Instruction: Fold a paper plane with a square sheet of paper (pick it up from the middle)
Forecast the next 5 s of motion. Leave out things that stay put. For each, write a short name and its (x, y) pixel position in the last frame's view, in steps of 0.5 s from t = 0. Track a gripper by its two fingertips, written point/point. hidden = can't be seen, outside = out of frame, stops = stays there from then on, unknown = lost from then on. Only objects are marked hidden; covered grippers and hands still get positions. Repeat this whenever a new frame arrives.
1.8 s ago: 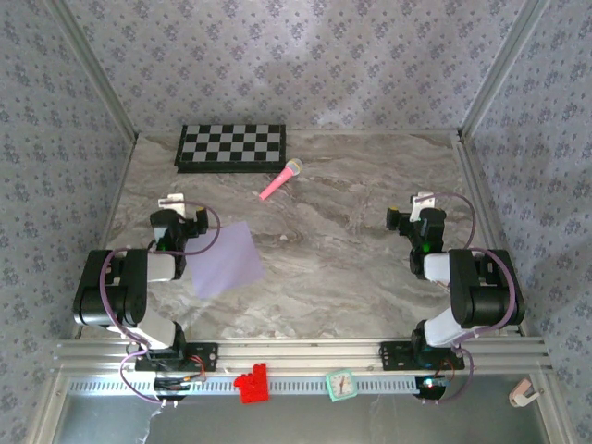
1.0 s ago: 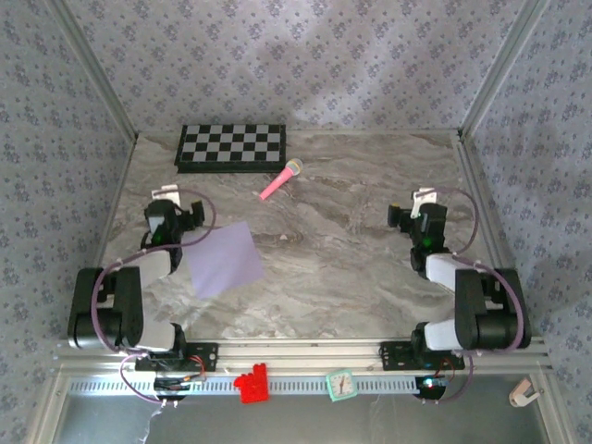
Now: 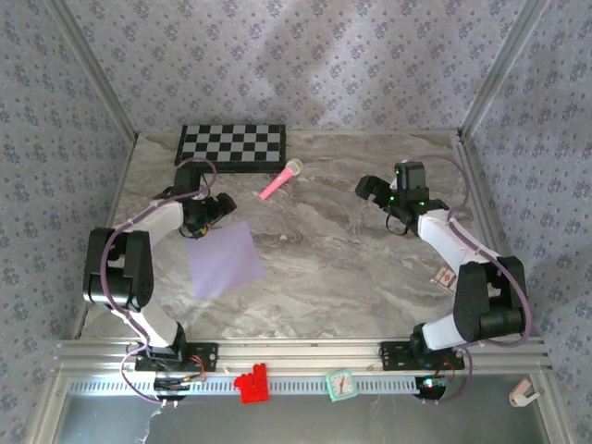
purple square sheet of paper: (223, 259) (230, 262) (244, 260) (269, 251) (280, 247) stops
robot's left gripper: (209, 227)/(231, 210) (216, 250)/(239, 232) (241, 250)/(265, 235) (273, 235)/(297, 220) (262, 245)/(292, 235) (268, 247)/(298, 244) (269, 246)/(299, 246) (267, 242)/(297, 239) (269, 245)/(297, 243) stops
robot's right gripper: (363, 187)/(388, 201) (343, 192)/(369, 205) (342, 191)/(367, 204) (343, 195)/(369, 209) (344, 199)/(370, 212) (345, 200)/(371, 213) (348, 200)/(373, 214) (348, 201)/(373, 216) (348, 204)/(374, 219) stops

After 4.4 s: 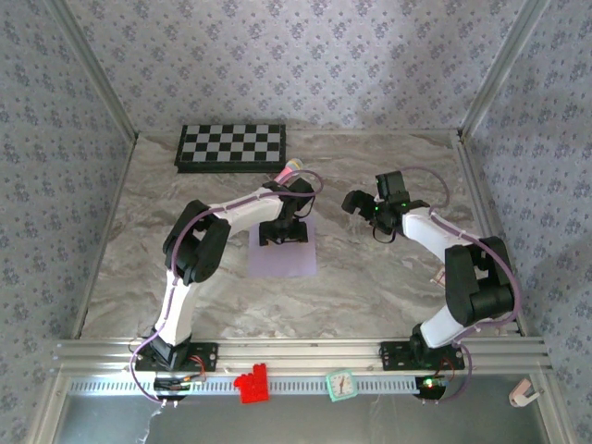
purple square sheet of paper: (282, 246) (283, 247) (280, 247) (283, 246) (295, 240) (307, 236) (304, 241) (301, 240) stops
robot's left gripper: (270, 244)/(297, 242) (272, 243)/(295, 241) (268, 246)/(293, 244) (271, 246)/(290, 245) (296, 230)/(304, 227) (298, 237)/(304, 233) (291, 242)/(297, 240) (287, 241)/(296, 238) (276, 246)/(290, 240) stops
robot's right gripper: (349, 205)/(374, 220) (349, 206)/(374, 221) (349, 205)/(374, 221) (349, 205)/(374, 220) (344, 201)/(367, 216) (324, 219)/(334, 224) (310, 233)/(312, 234) (310, 240)/(312, 240) (307, 238)/(310, 239) (311, 229)/(319, 234) (320, 225)/(328, 230)

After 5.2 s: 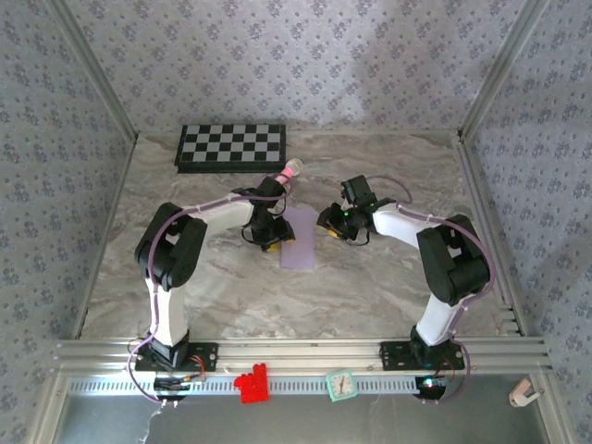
robot's left gripper: (277, 248)/(289, 243) (277, 249)/(290, 243) (277, 249)/(290, 243) (277, 249)/(290, 243) (277, 249)/(290, 243) (273, 244)/(287, 238) (294, 226)/(300, 223) (298, 239)/(300, 238) (295, 243)/(296, 242) (292, 245)/(294, 244) (275, 249)/(277, 248)
robot's right gripper: (320, 224)/(328, 230) (317, 226)/(325, 231) (310, 229)/(317, 233) (306, 231)/(312, 235) (305, 235)/(311, 238) (306, 237)/(311, 239) stops

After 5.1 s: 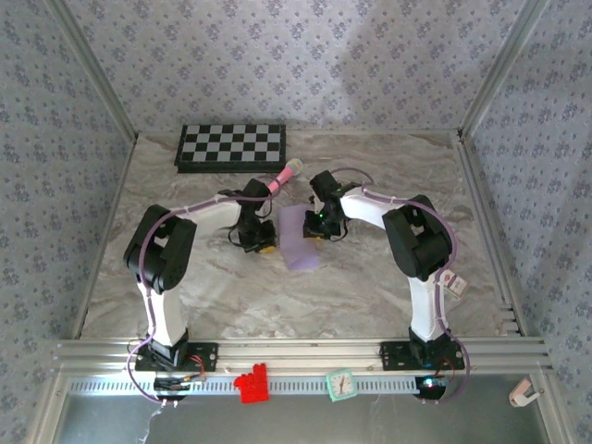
robot's left gripper: (270, 250)/(272, 249) (287, 230)/(290, 229) (279, 241)/(281, 240) (280, 228)/(282, 227) (277, 229)/(279, 228) (276, 220)/(277, 219) (280, 223)/(282, 223) (264, 214)/(266, 213) (284, 215)/(285, 214) (271, 216)/(274, 215) (284, 233)/(287, 232)

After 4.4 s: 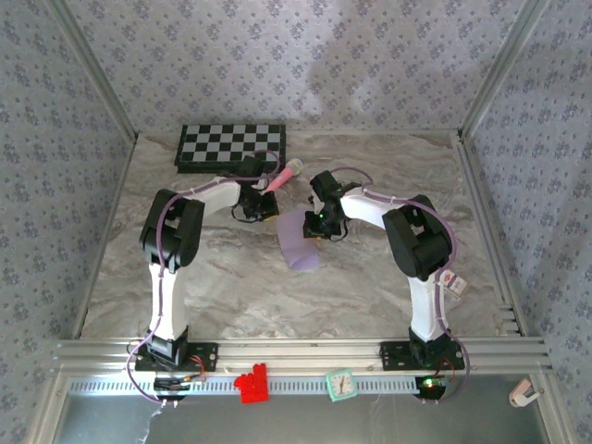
robot's left gripper: (273, 217)/(275, 216) (282, 222)/(284, 221) (289, 243)/(291, 242) (283, 254)/(285, 253) (284, 248)/(286, 247) (289, 258)/(291, 257) (282, 260)/(284, 259) (293, 255)/(295, 255) (290, 262)/(292, 261) (283, 267)/(285, 267) (288, 265)/(290, 265)

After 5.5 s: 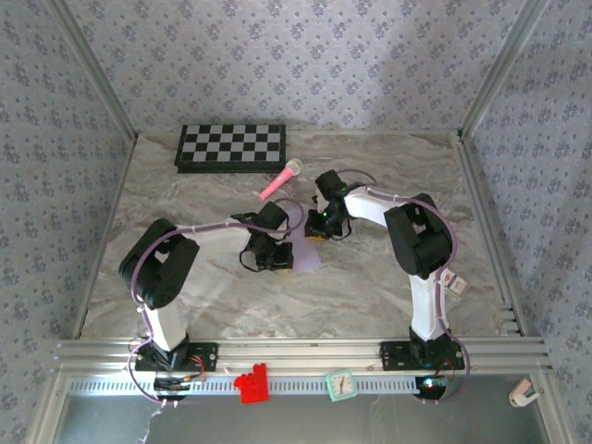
robot's left gripper: (288, 269)/(290, 269) (286, 269)/(288, 269) (289, 271)/(291, 271) (284, 254)/(287, 254) (289, 240)/(292, 239) (270, 239)/(273, 237) (262, 222)/(273, 214) (259, 235)/(273, 225) (280, 236)/(288, 230) (291, 234)/(295, 232) (293, 235)/(296, 232)
robot's right gripper: (312, 242)/(315, 242) (312, 242)/(315, 242) (312, 242)/(315, 242) (312, 242)/(315, 242) (312, 242)/(315, 243) (312, 241)/(315, 243) (314, 234)/(321, 238) (296, 227)/(303, 230) (295, 224)/(301, 226) (314, 224)/(322, 229) (316, 242)/(326, 248)

